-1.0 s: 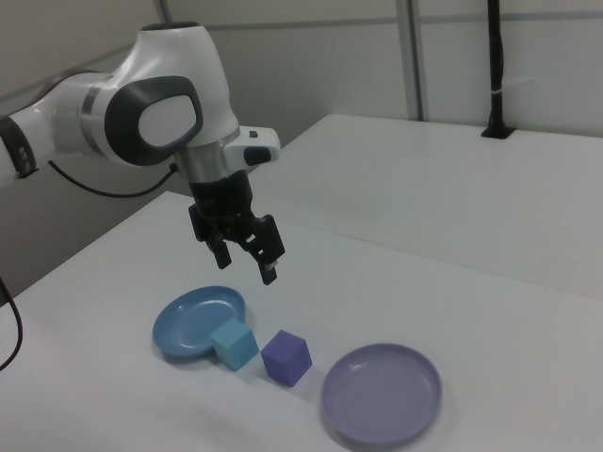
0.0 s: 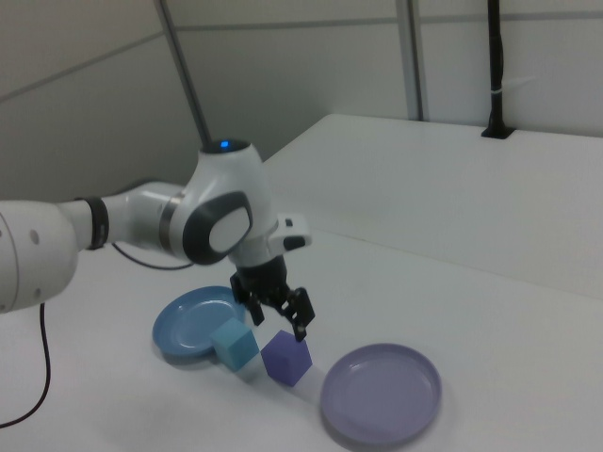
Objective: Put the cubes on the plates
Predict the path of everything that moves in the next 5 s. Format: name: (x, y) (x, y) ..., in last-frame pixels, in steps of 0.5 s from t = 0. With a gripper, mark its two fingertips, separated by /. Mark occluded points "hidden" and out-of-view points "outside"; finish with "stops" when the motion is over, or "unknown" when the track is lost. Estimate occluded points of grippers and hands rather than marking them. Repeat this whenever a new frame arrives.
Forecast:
purple cube: (286, 358) (290, 345) (294, 332) (320, 340) (363, 363) (391, 378) stops
light blue cube: (235, 344) (235, 344) (235, 344) (235, 344) (235, 344) (235, 344) (235, 344) (234, 344) (235, 338) (238, 329) (226, 324)
gripper: (301, 338)/(262, 324) (300, 364)/(263, 351) (301, 352)/(277, 344) (345, 344)/(320, 334) (385, 369)/(350, 352) (332, 340)/(292, 326) (257, 329)/(221, 320) (242, 344)/(207, 335) (237, 347)/(216, 341) (239, 328)/(219, 323) (208, 315)/(188, 313)

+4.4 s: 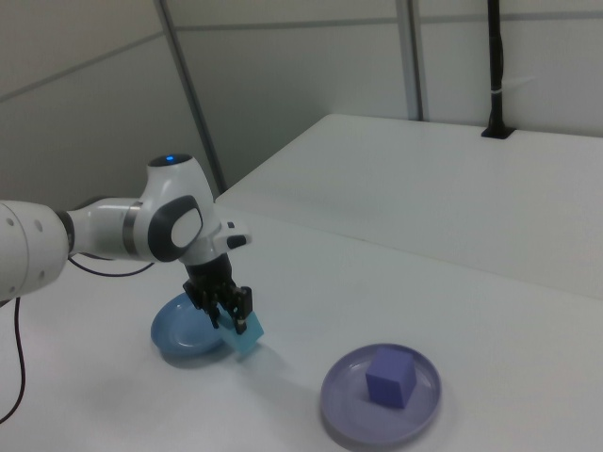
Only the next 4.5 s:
light blue cube: (239, 330) (227, 325) (215, 320) (209, 318) stops
gripper: (241, 332)/(220, 327) (212, 316)/(192, 313) (203, 314)/(181, 312) (202, 295)/(168, 290) (264, 289)/(232, 275) (260, 281)/(227, 264) (260, 284)/(227, 266) (276, 284)/(242, 262) stops

